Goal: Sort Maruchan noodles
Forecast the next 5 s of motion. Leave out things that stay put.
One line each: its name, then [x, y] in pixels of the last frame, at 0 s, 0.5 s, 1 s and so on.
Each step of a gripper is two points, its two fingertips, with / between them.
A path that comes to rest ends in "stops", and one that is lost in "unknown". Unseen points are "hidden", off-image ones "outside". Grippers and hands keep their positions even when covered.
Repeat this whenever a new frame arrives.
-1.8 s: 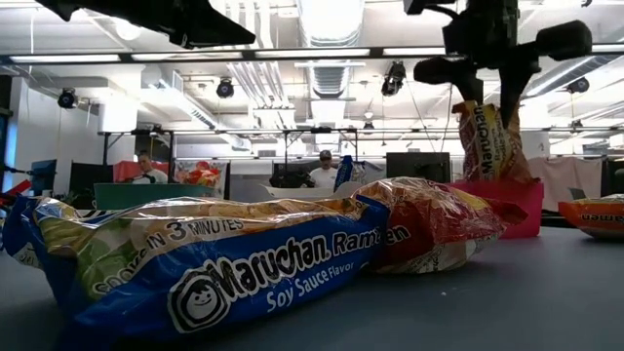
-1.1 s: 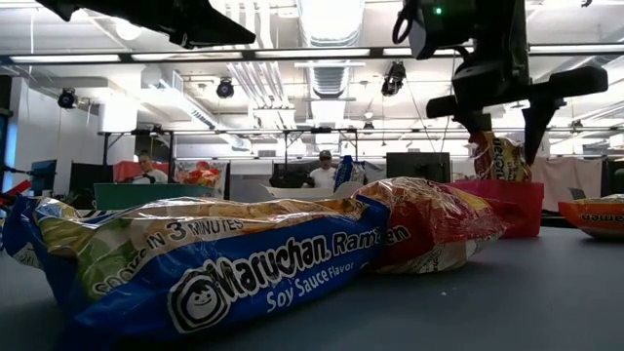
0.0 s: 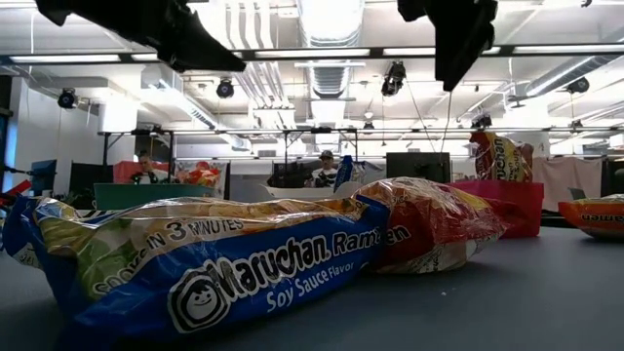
robot's left gripper: [243, 68]/[243, 68] [241, 115]/[241, 115] [259, 161]/[259, 160] [274, 201]/[276, 204] [285, 212]/[289, 217] [278, 218]/[282, 224] [255, 230]/[255, 230] [195, 208]/[195, 208] [219, 151]/[219, 151] [219, 163]/[219, 163] [221, 157]/[221, 157]
robot's right gripper: [437, 84]/[444, 94] [383, 40]/[388, 61] outside/[342, 15] outside outside outside outside outside [385, 40]/[390, 58] [338, 46]/[347, 63] [298, 76]/[302, 79]

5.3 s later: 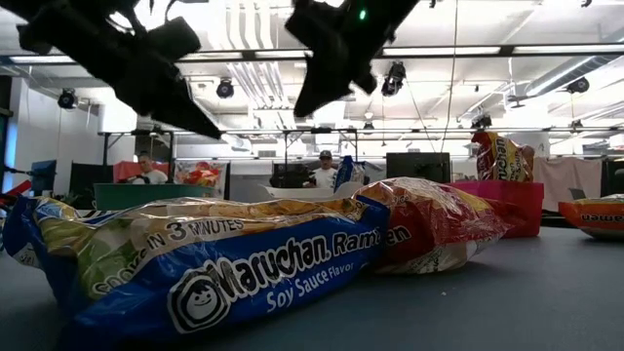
robot's left gripper: [219, 134]/[219, 134] [197, 123]/[197, 123] [199, 119]/[199, 119] [195, 132]/[195, 132] [194, 156]/[204, 146] [192, 190]/[214, 176] [189, 202]/[214, 190] [204, 212]/[227, 197] [199, 222]/[221, 204] [206, 217]/[224, 200] [206, 217]/[224, 199]
robot's right gripper: [295, 119]/[295, 119] [299, 199]/[299, 199] [286, 215]/[286, 215] [273, 202]/[273, 202] [288, 223]/[288, 223] [285, 245]/[285, 245] [292, 261]/[292, 261] [293, 264]/[293, 264] stops

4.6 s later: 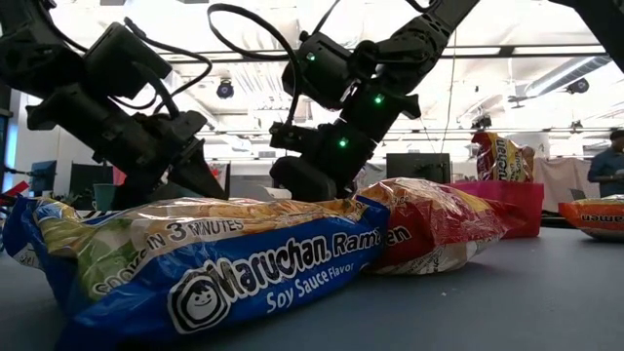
orange ramen packet: hidden hidden hidden hidden [243, 201] hidden hidden hidden [230, 203] stops
robot's left gripper: [206, 217]/[224, 200] [209, 214]/[226, 196] [216, 223]/[234, 208] [216, 218]/[227, 208] [218, 200]/[226, 192] [203, 159]/[204, 157] [190, 167]/[190, 167] [197, 178]/[205, 168] [201, 198]/[221, 174] [219, 213]/[240, 188] [229, 215]/[248, 192]
robot's right gripper: [290, 266]/[291, 266] [289, 266]/[289, 266] [289, 263]/[289, 263] [283, 224]/[286, 223] [285, 177]/[290, 178] [286, 164]/[290, 165] [280, 206]/[280, 207] [280, 237]/[280, 237] stops

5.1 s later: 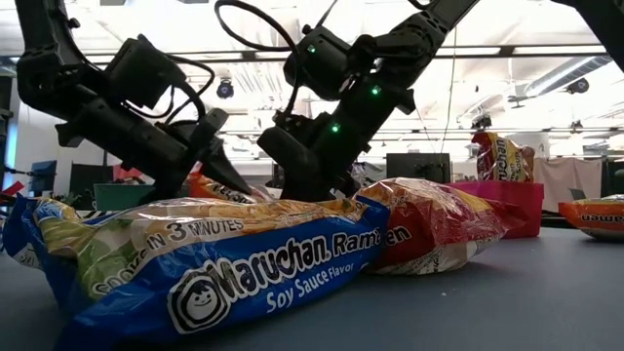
orange ramen packet: [231, 199] [237, 196] [237, 163] [217, 108] [187, 110] [154, 125] [165, 158] [177, 178] [183, 181] stops
robot's left gripper: [231, 214]/[247, 193] [238, 201]/[246, 189] [242, 149]/[248, 135] [221, 92]/[226, 79] [164, 81]/[173, 80] [154, 110]/[163, 111] [168, 142]/[177, 145] [178, 162]/[186, 166] [183, 165]/[193, 170] [183, 163]/[202, 169] [194, 131]/[212, 136]
robot's right gripper: [282, 240]/[282, 240] [280, 215]/[282, 215] [290, 161]/[292, 163] [317, 98]/[319, 99] [343, 73]/[345, 75] stops

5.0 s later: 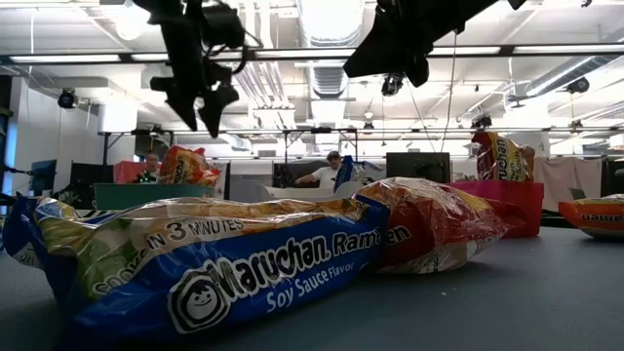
red ramen packet: [417, 226] [417, 226] [417, 226] [417, 226] [417, 226] [415, 226] [402, 224] [388, 225] hidden hidden hidden
robot's left gripper: [194, 131]/[212, 136] [224, 89]/[232, 82] [208, 39]/[206, 20] [194, 16]/outside [195, 14]/outside [200, 22]/outside [201, 22]/outside [206, 37]/[206, 16] [213, 41]/[214, 24] [223, 95]/[223, 91] [263, 172]/[263, 172]
robot's right gripper: [342, 74]/[343, 76] [346, 85]/[347, 87] [316, 29]/[317, 33] outside [388, 92]/[389, 97] [426, 175]/[426, 177] [348, 186]/[350, 186] [371, 161]/[371, 164] [314, 198]/[316, 197] [330, 164]/[332, 165] [392, 187]/[394, 188]

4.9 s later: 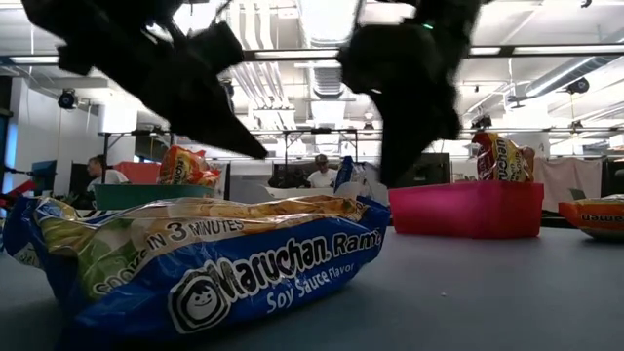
red ramen packet: hidden hidden [304, 212] [304, 211] [304, 209] [304, 207] [302, 201] [298, 196] [296, 189] [310, 165] [343, 118]
robot's left gripper: [263, 153]/[263, 153] [273, 211]/[273, 211] [257, 224]/[257, 224] [256, 226]/[256, 226] [256, 226]/[256, 226] [257, 226]/[257, 226] [262, 208]/[262, 208] [254, 174]/[254, 173] [227, 125]/[227, 123] [222, 105]/[225, 105] [219, 104]/[223, 106]
robot's right gripper: [377, 183]/[379, 184] [375, 165]/[380, 168] [348, 172]/[377, 192] [329, 182]/[368, 203] [296, 186]/[331, 208] [295, 200]/[318, 214] [295, 199]/[315, 211] [297, 199]/[311, 208] [299, 181]/[312, 189] [297, 172]/[306, 178] [332, 122]/[340, 128]

